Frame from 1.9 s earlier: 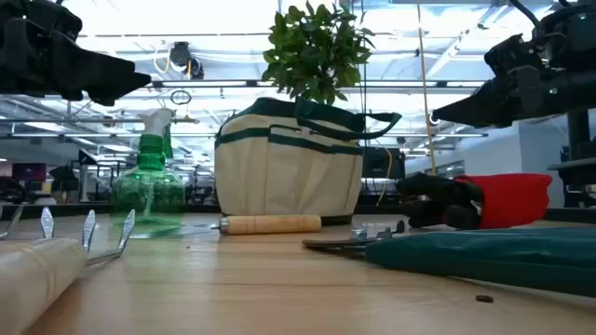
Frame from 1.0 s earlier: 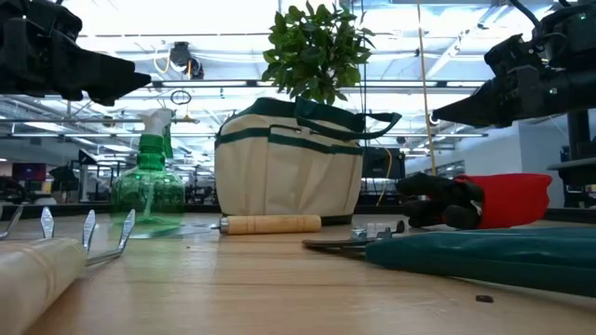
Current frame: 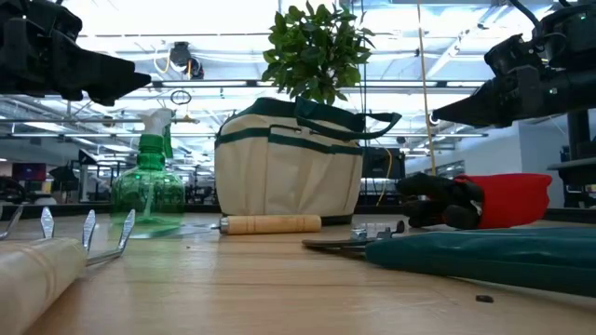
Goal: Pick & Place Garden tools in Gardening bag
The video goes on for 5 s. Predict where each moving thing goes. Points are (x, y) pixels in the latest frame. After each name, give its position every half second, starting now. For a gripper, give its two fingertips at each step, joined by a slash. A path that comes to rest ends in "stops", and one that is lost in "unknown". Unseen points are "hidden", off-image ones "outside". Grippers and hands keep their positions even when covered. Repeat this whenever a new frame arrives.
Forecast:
robot's left gripper: (150, 76)/(134, 65) (150, 76)/(134, 65) (150, 76)/(134, 65) (150, 76)/(134, 65) (150, 76)/(134, 65) (150, 74)/(134, 63) (143, 29)/(128, 12) (137, 14)/outside (141, 25)/(120, 0) (130, 33)/(90, 4) (152, 88)/(139, 71)
robot's right gripper: (434, 114)/(434, 114) (433, 114)/(433, 114) (433, 114)/(433, 114) (433, 114)/(433, 114) (434, 114)/(434, 114) (433, 112)/(433, 112) (430, 85)/(430, 85) (428, 90)/(428, 90) (429, 85)/(427, 93) (421, 101)/(422, 107) (417, 101)/(418, 106)

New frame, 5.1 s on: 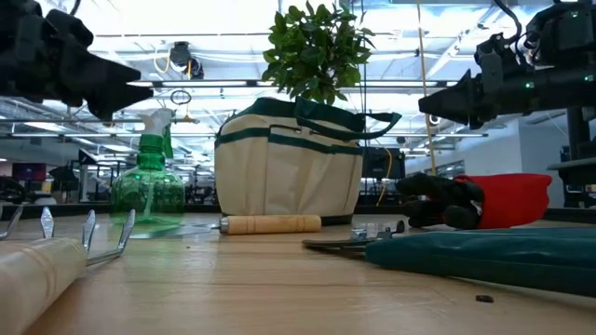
green spray bottle: (149, 173) (154, 172) (160, 170) (165, 168) (165, 168) (170, 162) (189, 109) (211, 46) (259, 24) (283, 66) (291, 108)
beige and green gardening bag: (290, 162) (290, 162) (290, 162) (290, 162) (290, 162) (290, 162) (295, 161) (302, 160) (306, 159) (303, 159) (299, 159)
robot's left gripper: (153, 91)/(139, 75) (155, 134)/(145, 119) (156, 154)/(150, 144) (165, 148)/(157, 134) (179, 146)/(175, 135) (180, 147)/(180, 142) (200, 103)/(198, 94) (217, 43)/(214, 34) outside (310, 74)/(307, 65) (296, 108)/(287, 100)

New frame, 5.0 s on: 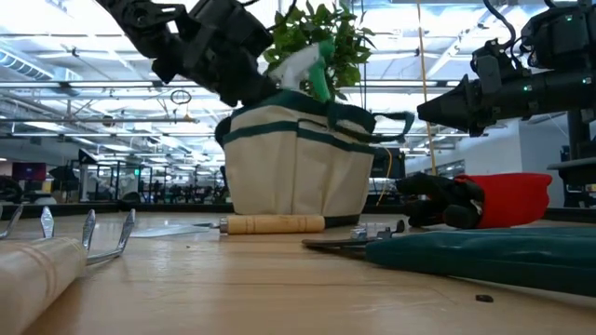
green spray bottle: (291, 108) (284, 139) (277, 150) (275, 149) (273, 148) (272, 149) (273, 150) hidden hidden hidden hidden
beige and green gardening bag: (299, 159) (287, 159) (274, 159) (272, 158) (270, 158) (270, 157) (274, 158) (280, 160) (286, 162) stops
robot's left gripper: (296, 108)/(287, 100) (291, 129)/(284, 124) (288, 137)/(276, 131) (276, 86)/(262, 80) (293, 81)/(280, 74) (285, 105)/(278, 102) (292, 90)/(289, 90) (299, 86)/(296, 85) (309, 123)/(307, 123) (306, 132)/(305, 132) (300, 142)/(298, 144)
robot's right gripper: (416, 109)/(417, 115) (416, 110)/(417, 116) (416, 110)/(417, 116) (416, 110)/(417, 116) (417, 71)/(415, 78) (414, 82)/(412, 89) (413, 87)/(411, 94) (413, 87)/(411, 94) (413, 91)/(411, 98) stops

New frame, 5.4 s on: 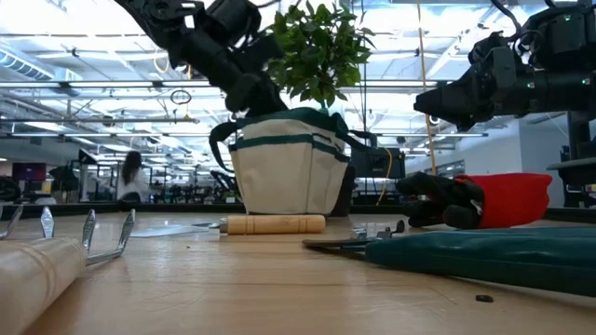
red and black gardening gloves: (474, 201) (474, 201) (474, 201) (474, 201) (469, 197) (441, 175) (403, 148) (350, 115) (297, 81) (284, 85) (280, 99)
robot's left gripper: (298, 118)/(296, 122) (281, 53)/(275, 50) (250, 61)/(241, 58) (209, 36)/(196, 28) (179, 56)/(164, 45) (182, 66)/(167, 55) (183, 64)/(168, 53) (192, 55)/(177, 43) stops
robot's right gripper: (413, 100)/(412, 106) (420, 91)/(415, 99) (439, 34)/(419, 53) (437, 96)/(421, 110) (497, 177)/(482, 184) (485, 199)/(481, 199) (417, 99)/(416, 99) (333, 4)/(332, 4) (303, 77)/(303, 77) (301, 110)/(301, 111) (301, 102)/(303, 105)

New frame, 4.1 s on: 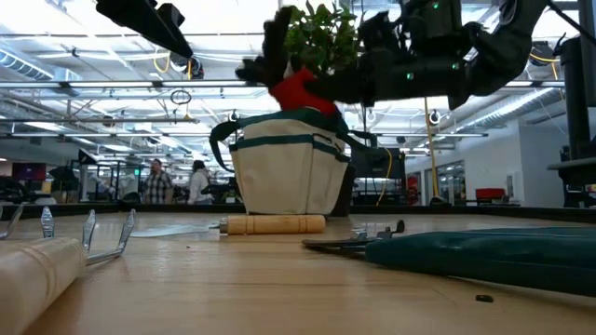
beige and green gardening bag: (290, 165) (290, 165) (290, 165) (291, 165) (291, 165) (292, 166) (293, 165) (296, 164) (300, 164) (307, 164) (312, 164)
red and black gardening gloves: (287, 74) (283, 88) (280, 102) (277, 110) (278, 117) (279, 131) (278, 133) (274, 129) (276, 131) (285, 135) (291, 135)
robot's left gripper: (193, 54)/(177, 44) (193, 54)/(177, 44) (199, 46)/(186, 34) (237, 9)/outside (277, 86)/(281, 76) (278, 112)/(283, 105) (285, 102)/(286, 100) (283, 101)/(283, 100) (287, 143)/(287, 143) (303, 119)/(304, 118) (303, 160)/(303, 160)
robot's right gripper: (301, 90)/(301, 90) (301, 110)/(302, 111) (302, 92)/(303, 96) (325, 72)/(318, 80) (328, 115)/(323, 118) (332, 130)/(325, 127) (323, 118)/(323, 118) (324, 115)/(323, 115) (325, 117)/(325, 117) (327, 113)/(327, 113) (329, 111)/(329, 111)

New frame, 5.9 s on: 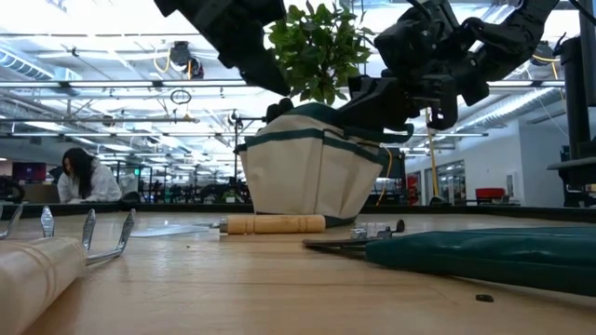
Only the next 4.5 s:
beige and green gardening bag: (313, 165) (309, 165) (293, 166) (286, 164) (283, 164) (285, 164) (286, 163) (289, 158) stops
red and black gardening gloves: (293, 133) (288, 136) (274, 136) (269, 129) (267, 126) (269, 126) (271, 126) (274, 126) (276, 128) (278, 131)
robot's left gripper: (288, 91)/(283, 83) (300, 121)/(293, 116) (268, 127)/(267, 126) (246, 105)/(239, 100) (228, 110)/(221, 105) (224, 137)/(220, 135) (237, 105)/(237, 105) (229, 76)/(229, 76) (229, 87)/(229, 87) (238, 81)/(238, 81)
robot's right gripper: (334, 120)/(334, 120) (333, 118)/(333, 118) (335, 123)/(335, 123) (336, 124)/(335, 124) (336, 123)/(335, 123) (335, 123)/(335, 123) (336, 123)/(335, 123) (334, 120)/(334, 120) (329, 108)/(328, 109) (318, 61)/(314, 63)

